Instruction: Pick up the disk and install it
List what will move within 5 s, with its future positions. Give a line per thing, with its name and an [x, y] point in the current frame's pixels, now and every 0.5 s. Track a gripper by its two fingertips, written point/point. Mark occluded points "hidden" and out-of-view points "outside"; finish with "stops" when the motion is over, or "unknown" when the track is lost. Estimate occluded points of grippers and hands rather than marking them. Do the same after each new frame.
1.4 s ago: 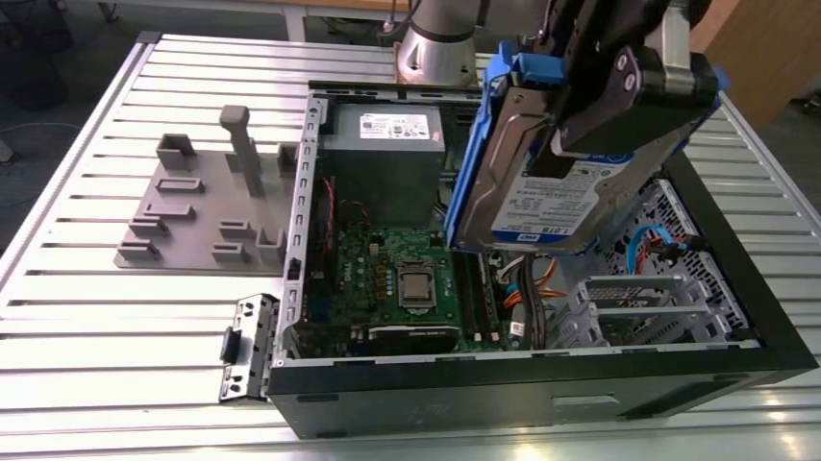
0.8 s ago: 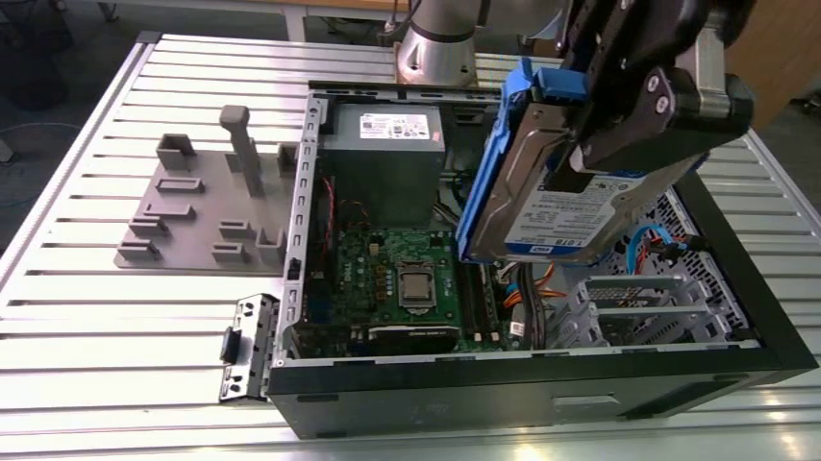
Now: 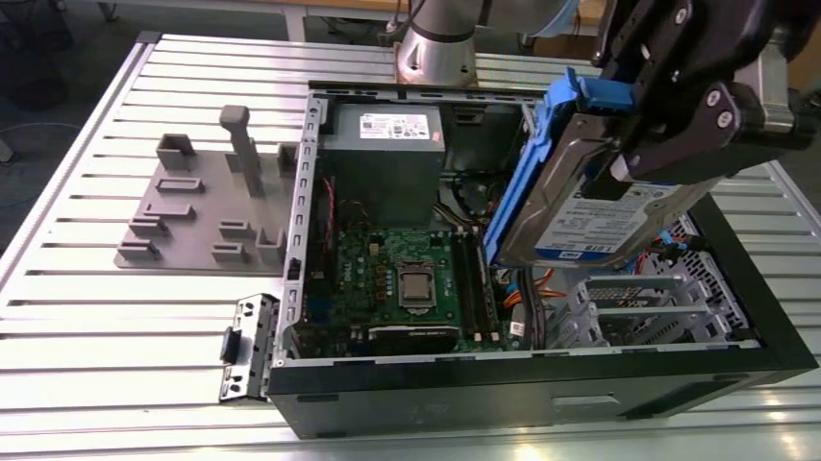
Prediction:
hard disk in blue caddy: [611, 186] [623, 188] [636, 190] [648, 192] [660, 196] [670, 202] [685, 209] [700, 213] [712, 216] [720, 219] [728, 222]
gripper: [597, 151]/[607, 186] [613, 154]/[625, 189] [627, 156]/[639, 191] [639, 158]/[652, 193] [651, 163]/[664, 198] [660, 171]/[674, 206] [677, 177]/[691, 211] [693, 180]/[708, 214] [709, 184]/[724, 218] [715, 188]/[731, 221] [729, 191]/[745, 224]

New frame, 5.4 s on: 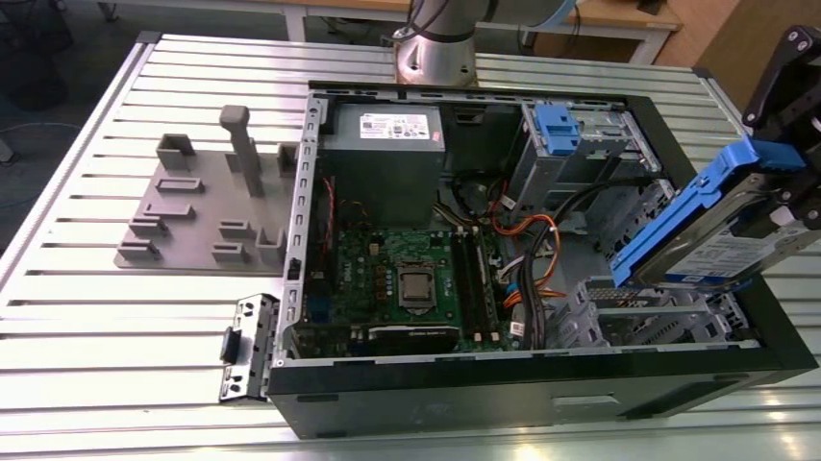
hard disk in blue caddy: [738, 224] [738, 224] [738, 224] [738, 224] [738, 225] [737, 227] [736, 229] [733, 233] [730, 237] [727, 241] [721, 244]
gripper: [740, 193]/[757, 226] [740, 194]/[757, 226] [740, 194]/[757, 227] [740, 194]/[757, 227] [739, 195]/[756, 228] [739, 196]/[756, 229] [739, 199]/[756, 232] [737, 203]/[754, 236] [733, 208]/[749, 241] [727, 212]/[743, 245] [719, 215]/[736, 248]

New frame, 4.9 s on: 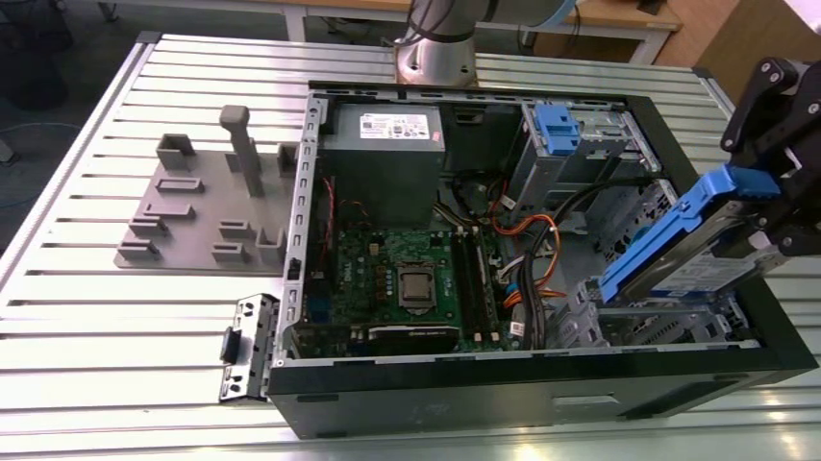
hard disk in blue caddy: [722, 243] [717, 245] [711, 247] [706, 248] [703, 250] [700, 252] [697, 254] [696, 255] stops
gripper: [720, 215]/[736, 247] [715, 217]/[731, 250] [707, 217]/[722, 248] [701, 221]/[716, 252] [696, 225]/[711, 256] [694, 227]/[709, 258] [693, 228]/[707, 259] [692, 230]/[706, 261] stops

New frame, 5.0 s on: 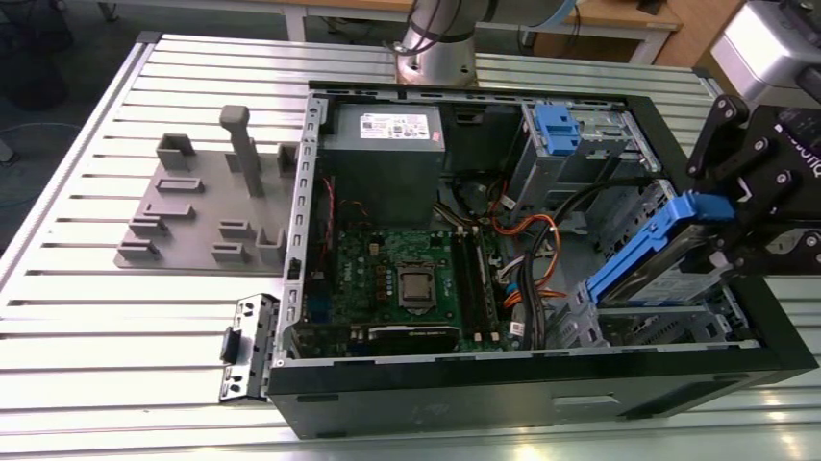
hard disk in blue caddy: [691, 259] [689, 261] [686, 263] [684, 265] [659, 286] [635, 307] [625, 315] stops
gripper: [687, 234]/[701, 264] [686, 235]/[699, 266] [684, 237]/[697, 268] [681, 240]/[694, 270] [680, 241]/[693, 271] [680, 238]/[695, 274] [679, 236]/[696, 275] [680, 239]/[694, 272] [684, 251]/[688, 261] stops

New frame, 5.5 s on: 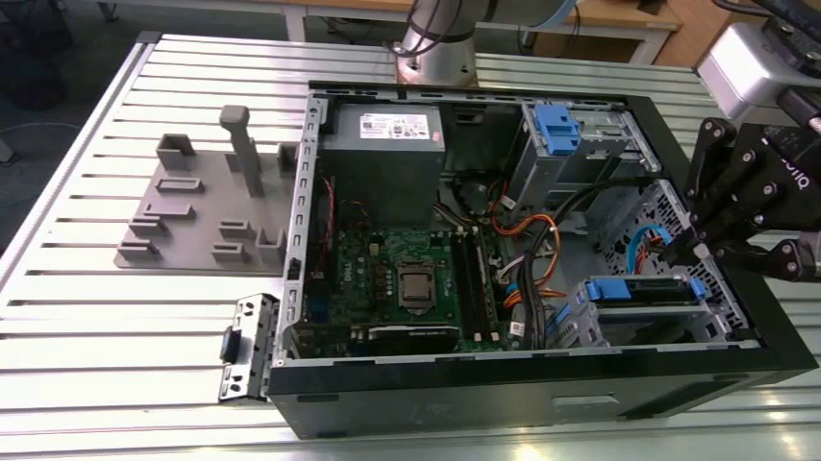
gripper: [686, 256]/[686, 256] [687, 259]/[687, 259] [692, 263]/[692, 263] [704, 262]/[704, 262] [710, 262]/[710, 262] [710, 262]/[710, 262] [710, 262]/[711, 262] [709, 258]/[712, 266] [705, 248]/[717, 276] [705, 244]/[721, 279] [707, 239]/[723, 273]

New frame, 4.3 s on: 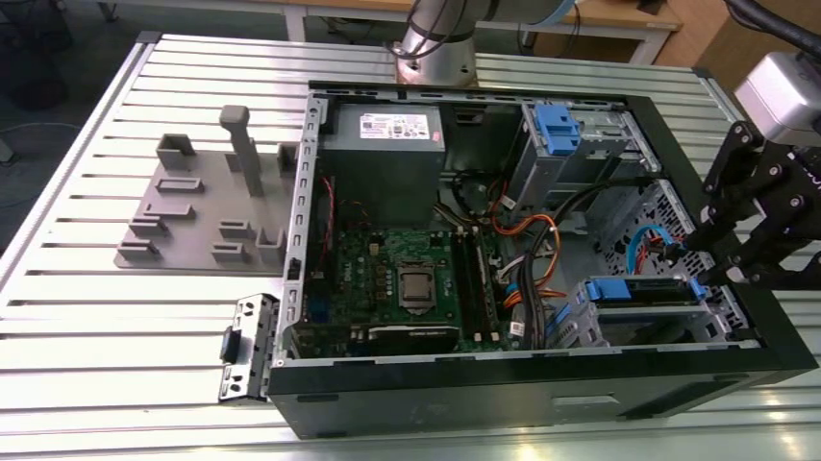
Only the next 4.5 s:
gripper: [703, 245]/[719, 279] [707, 241]/[723, 276] [705, 236]/[721, 269] [702, 231]/[717, 262] [698, 225]/[712, 256] [695, 222]/[708, 251] [691, 222]/[705, 251] [691, 223]/[705, 252] [691, 223]/[705, 252] [694, 232]/[701, 244]

